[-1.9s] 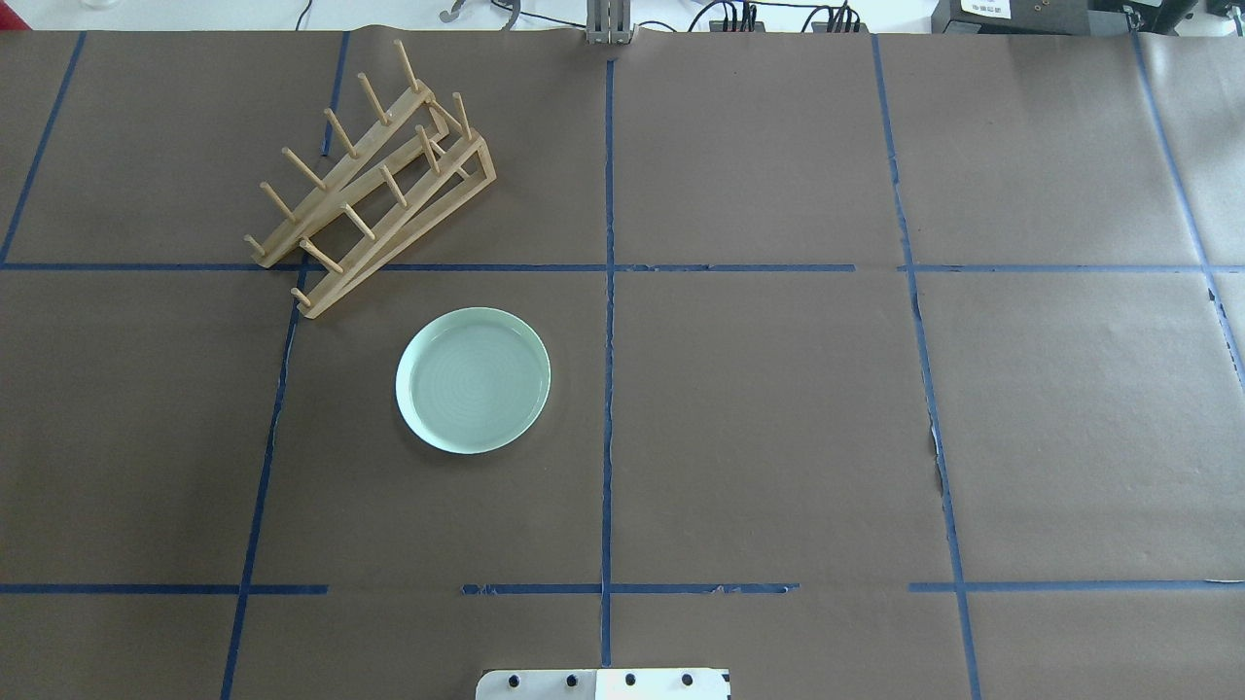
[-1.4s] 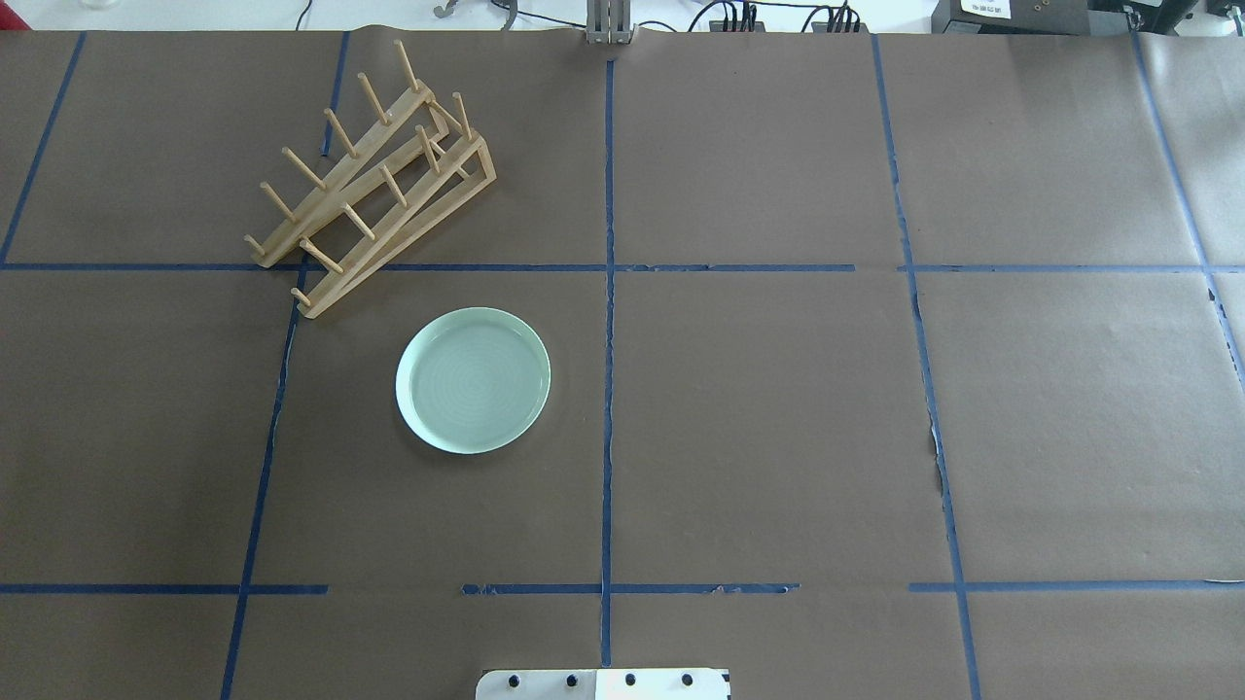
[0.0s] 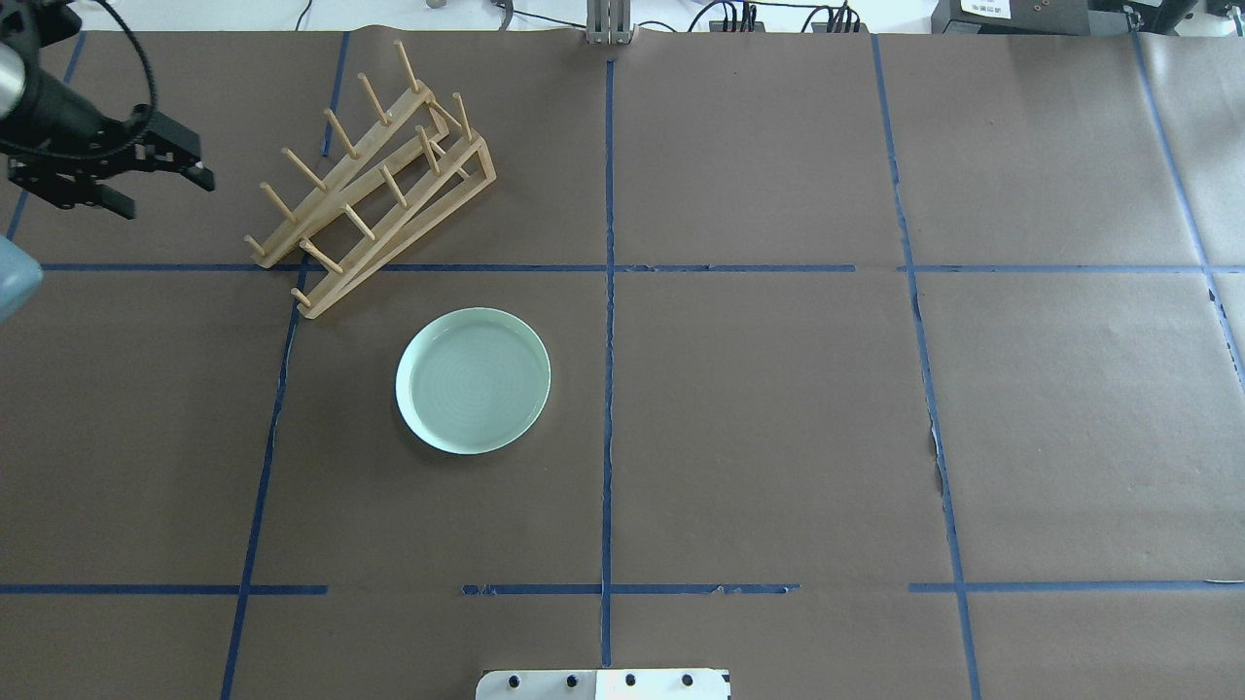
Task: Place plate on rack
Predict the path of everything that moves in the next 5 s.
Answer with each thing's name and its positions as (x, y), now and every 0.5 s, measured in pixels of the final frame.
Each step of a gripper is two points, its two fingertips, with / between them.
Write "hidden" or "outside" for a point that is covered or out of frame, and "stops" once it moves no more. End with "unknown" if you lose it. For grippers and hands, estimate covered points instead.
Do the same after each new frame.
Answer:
pale green plate: (473, 379) (473, 379) (473, 379) (473, 379) (473, 379) (473, 379) (471, 375) (459, 335) (429, 198) (401, 64) (400, 45)
robot's left gripper: (133, 211)/(208, 187) (335, 274)/(412, 248) (470, 351)/(544, 332) (507, 371)/(575, 366) (513, 374)/(573, 376) (516, 377)/(567, 379) (530, 379)/(548, 380) (544, 349)/(546, 349) (537, 175)/(539, 173) outside outside

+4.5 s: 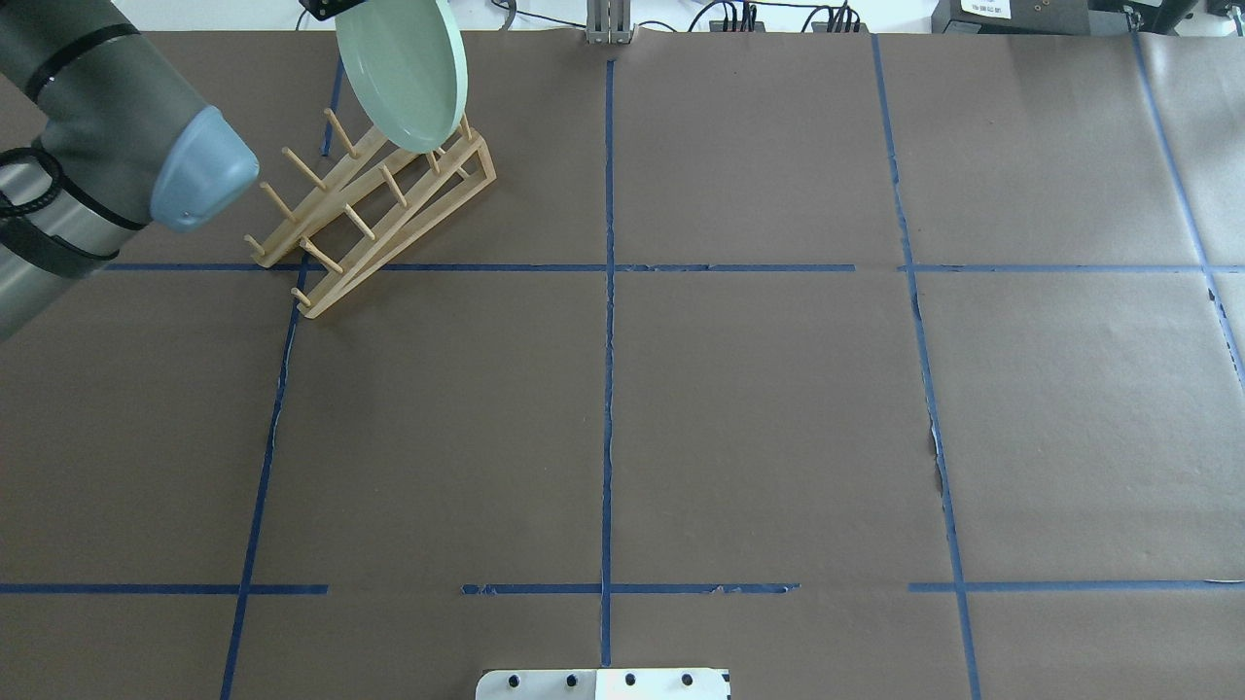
pale green plate: (401, 64) (400, 46) (399, 27) (399, 18) (400, 34) (404, 56) (414, 80) stops
robot's left gripper: outside outside outside outside outside outside (414, 27)/(415, 25) (414, 39)/(416, 35) (397, 59)/(416, 22) (273, 74)/(327, 24) (53, 105)/(134, 96)

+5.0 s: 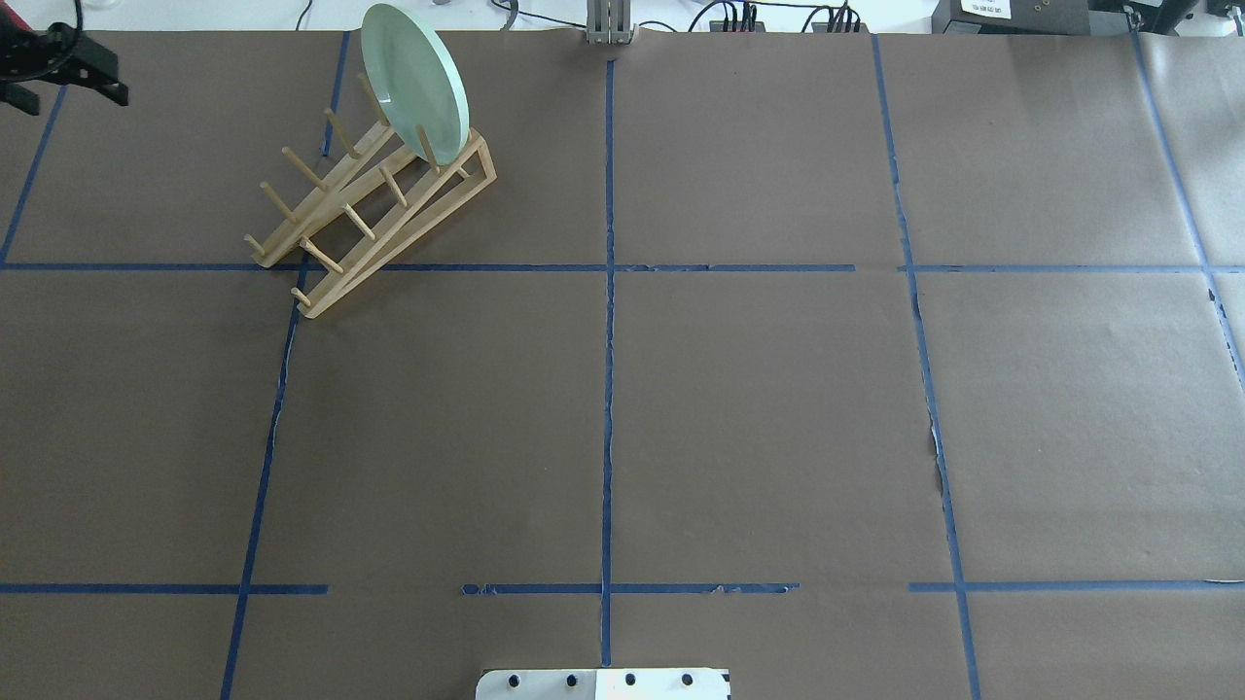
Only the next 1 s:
robot's left gripper: (35, 108)/(117, 101) outside outside

